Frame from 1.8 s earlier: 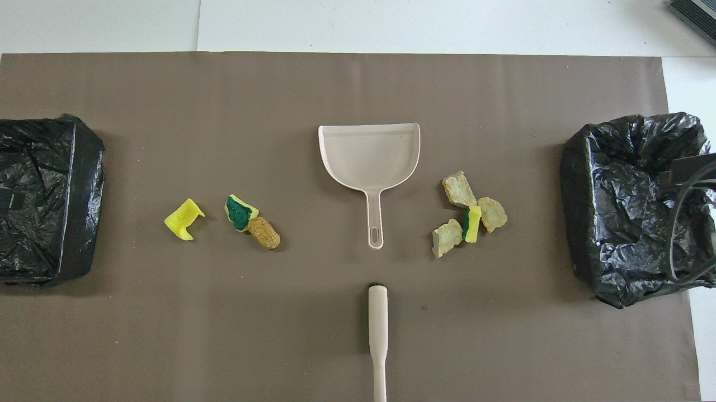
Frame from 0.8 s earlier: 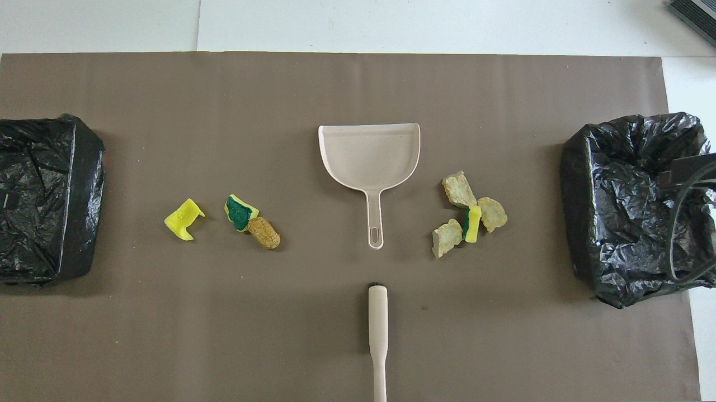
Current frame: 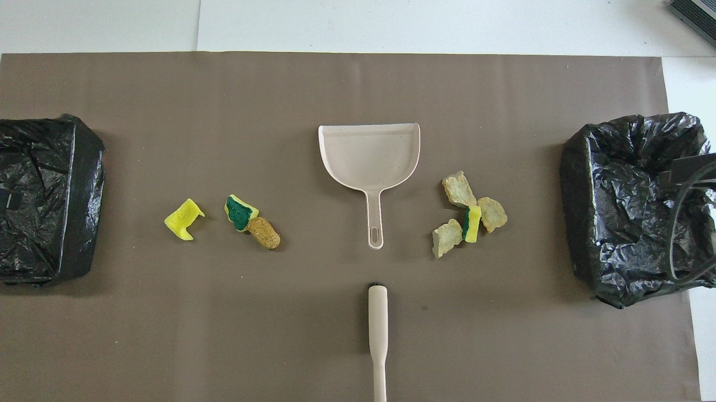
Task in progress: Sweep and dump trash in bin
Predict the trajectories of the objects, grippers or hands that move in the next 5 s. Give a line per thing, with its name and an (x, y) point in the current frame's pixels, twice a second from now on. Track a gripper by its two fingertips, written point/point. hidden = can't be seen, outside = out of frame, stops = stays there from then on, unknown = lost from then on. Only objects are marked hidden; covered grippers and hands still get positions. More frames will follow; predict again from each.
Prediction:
robot's left gripper: (12, 200)/outside (24, 201)/outside (122, 217)/(58, 194) (270, 260)/(214, 242) (354, 316)/(302, 305) (389, 358)/(340, 350) (398, 377)/(352, 373) (397, 379)/(360, 376) (397, 390)/(361, 387) (386, 391)/(370, 390) (378, 390)/(366, 390)

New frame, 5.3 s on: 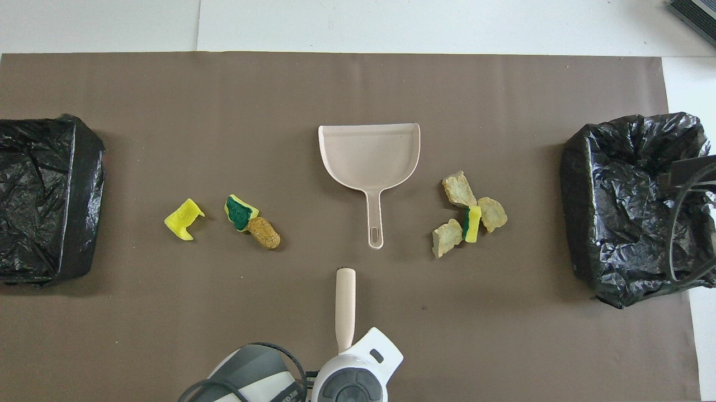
beige dustpan: (370, 168) (370, 168) (370, 168) (370, 168) (370, 168) (370, 168) (369, 167) (364, 165) (367, 165) (359, 199) (357, 221)
beige hand brush: (346, 334) (273, 284) (199, 229) (150, 218) (130, 223) (138, 237) (133, 241) (157, 242) (203, 248) (220, 253) (234, 257)
yellow sponge piece: (183, 219) (183, 219) hidden (183, 219) (183, 219) (183, 219) (183, 219) (192, 217) (231, 211) (247, 213) (263, 215)
green and yellow sponge piece: (241, 212) (241, 212) (241, 212) (241, 212) (241, 212) (241, 212) (241, 212) (243, 210) (255, 203) (268, 200) (280, 197)
brown toy nugget: (264, 232) (264, 232) (264, 232) (264, 232) (264, 232) (264, 232) (264, 232) (264, 232) (265, 233) (273, 236) (282, 240)
robot's left gripper: (351, 374)/(338, 374) (284, 311)/(271, 313) (208, 263)/(194, 264) (146, 251)/(132, 251) (127, 257)/(113, 257) (135, 271)/(122, 270) (130, 273)/(117, 273) (156, 272)/(143, 272) (207, 277)/(195, 278) (226, 283)/(214, 283) (229, 283)/(216, 284)
robot's right gripper: outside/(663, 184) outside/(661, 191) (643, 189)/(581, 193) (467, 180)/(418, 185) (400, 195)/(359, 200) (393, 209)/(352, 216) (392, 212)/(357, 219) (383, 213)/(369, 216) (419, 211)/(407, 221) (428, 218)/(423, 232) (421, 239)/(417, 253)

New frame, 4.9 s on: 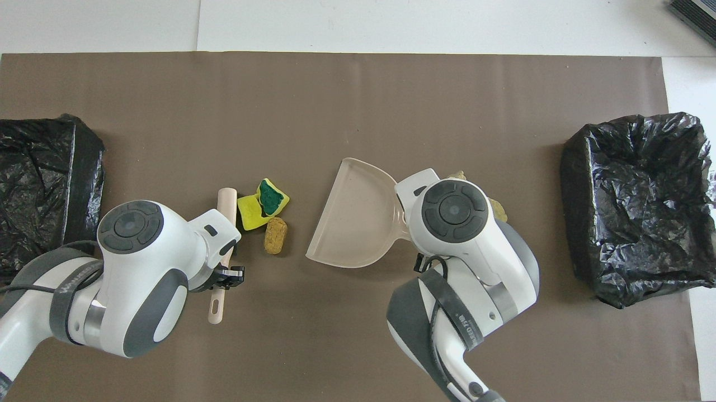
beige dustpan: (362, 216) (344, 233) (337, 240) (339, 237) (352, 221) (441, 171) (576, 148) (665, 169) (690, 202) (691, 211) (691, 213)
beige hand brush: (223, 254) (261, 266) (284, 279) (265, 276) (245, 271) (274, 298) (312, 330) (330, 344) stops
yellow sponge piece: (252, 212) (292, 223) (323, 236) (331, 233) (344, 218) (428, 168) (555, 147) (651, 167) (671, 199) (667, 212) (657, 217)
green and yellow sponge piece: (272, 198) (298, 197) (319, 202) (326, 201) (341, 185) (429, 132) (551, 107) (643, 128) (655, 164) (631, 181) (615, 188)
brown toy nugget: (275, 236) (299, 249) (323, 263) (329, 262) (340, 246) (421, 198) (548, 180) (643, 199) (666, 231) (653, 253) (643, 262)
robot's left gripper: (227, 283)/(215, 283) (255, 289)/(243, 289) (296, 312)/(284, 311) (265, 309)/(253, 308) (244, 301)/(231, 301) (270, 324)/(257, 324) (321, 369)/(308, 370) (345, 390)/(333, 390) (343, 390)/(331, 392) (348, 387)/(321, 388) (333, 336)/(290, 332)
robot's right gripper: (429, 230)/(425, 245) (403, 253)/(399, 267) (400, 255)/(396, 269) (400, 255)/(396, 268) (410, 246)/(405, 260) (507, 203)/(499, 217) (666, 172)/(658, 189) outside outside outside outside

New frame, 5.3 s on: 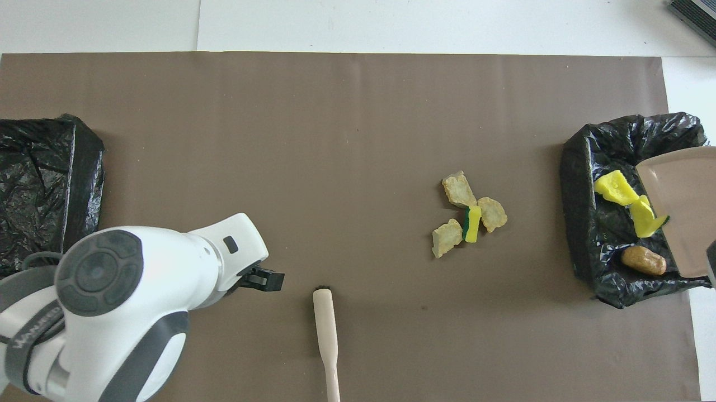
beige dustpan: (691, 212) (677, 209) (624, 185) (535, 160) (440, 141) (369, 138) (333, 153) (325, 164) (327, 170) stops
yellow sponge piece: (647, 217) (624, 221) stops
robot's left gripper: (275, 279)/(227, 268) (174, 211)/(116, 198) (92, 170)/(26, 158) (88, 163)/(22, 151) (85, 164)/(19, 151) (85, 166)/(19, 154) (85, 168)/(20, 156) (84, 173)/(18, 161) (87, 171)/(22, 159) (161, 158)/(103, 140) (250, 168)/(199, 154)
robot's right gripper: outside outside outside (628, 173)/(620, 192) (509, 198)/(495, 211) (392, 196)/(376, 201) (341, 217)/(326, 219) (341, 222)/(327, 223) (369, 227)/(326, 233) (385, 296)/(336, 306) (370, 365)/(325, 378)

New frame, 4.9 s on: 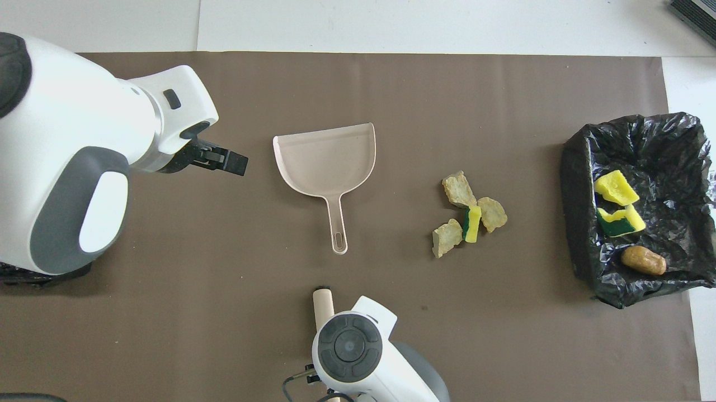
beige dustpan: (327, 170) (327, 170) (327, 170) (327, 170) (330, 169) (336, 165) (326, 159) (326, 175) (335, 206) (342, 228) (349, 244)
beige hand brush: (327, 347) (327, 347) (327, 347) (337, 341) (377, 320) (456, 284) (506, 250) (527, 227) (509, 238) (476, 251) (432, 260)
large tan foam chunk: (459, 190) (459, 190) (459, 190) (459, 190) (459, 190) (459, 190) (459, 190) (459, 190) (455, 190) (446, 190) (440, 190)
rounded tan foam chunk: (491, 213) (491, 213) (491, 213) (491, 213) (491, 213) (491, 213) (491, 213) (491, 213) (480, 218) (450, 226) (404, 231)
angular tan foam chunk: (446, 238) (446, 238) (446, 238) (446, 238) (446, 238) (446, 238) (446, 238) (446, 238) (439, 241) (419, 246) (391, 255)
small yellow-green sponge piece: (472, 223) (472, 223) (472, 223) (472, 223) (472, 223) (472, 223) (472, 223) (472, 223) (462, 227) (435, 225) (390, 216)
robot's left gripper: (238, 164)/(186, 150) (342, 200)/(297, 192) (356, 214)/(315, 208) (356, 213)/(315, 208) (358, 223)/(319, 220) (345, 222)/(331, 222) (319, 215)/(304, 212) (284, 226)/(273, 216) (280, 242)/(272, 230) (285, 266)/(279, 252) (288, 279)/(283, 265)
robot's right gripper: (371, 359)/(326, 371) (360, 383)/(317, 396) (353, 390)/outside (343, 393)/(331, 398) (394, 360)/(382, 364) (485, 322)/(473, 328) (524, 285)/(512, 290) (547, 259)/(535, 262) (525, 272)/(513, 275) (494, 286)/(482, 288) (449, 300)/(437, 301)

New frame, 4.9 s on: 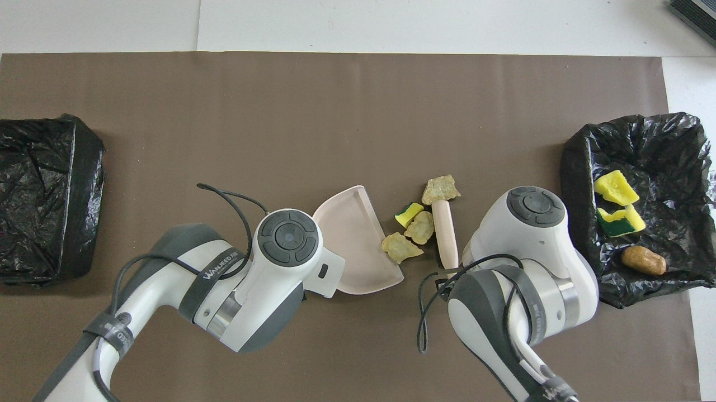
beige dustpan: (349, 243) (348, 245) (348, 245) (348, 245) (348, 245) (345, 244) (341, 242) (340, 240) (317, 216) (240, 179) (116, 170)
beige hand brush: (449, 256) (400, 267) (433, 234) (474, 210) (442, 228) (408, 247) (394, 254) (411, 246) (403, 280) (402, 288) (389, 305)
large tan foam chunk: (440, 189) (440, 192) (440, 192) (440, 192) (407, 219) (378, 235) (359, 240) (358, 238) (336, 215) (264, 179) (143, 171)
rounded tan foam chunk: (421, 228) (369, 239) (370, 242) (370, 242) (366, 245) (351, 245) (331, 245) (330, 243) (308, 222) (230, 187) (106, 178)
angular tan foam chunk: (401, 248) (370, 270) (370, 272) (370, 272) (370, 274) (364, 273) (357, 270) (356, 268) (334, 246) (260, 213) (138, 206)
small yellow-green sponge piece: (408, 214) (350, 218) (346, 214) (346, 214) (346, 214) (341, 215) (335, 216) (334, 214) (311, 190) (237, 150) (117, 140)
robot's left gripper: (289, 278)/(283, 264) (288, 279)/(283, 265) (288, 279)/(283, 265) (288, 279)/(282, 265) (287, 279)/(282, 265) (287, 279)/(281, 265) (284, 277)/(278, 263) (283, 276)/(277, 262) (257, 250)/(251, 236) (176, 213)/(171, 197) (39, 196)/(35, 178)
robot's right gripper: (464, 296)/(452, 298) (411, 310)/(399, 312) (451, 269)/(438, 271) (517, 219)/(506, 224) (462, 256)/(452, 261) (411, 291)/(400, 296) (412, 289)/(401, 293) (426, 285)/(413, 286) (414, 323)/(401, 324) (411, 328)/(398, 328) (389, 353)/(377, 352)

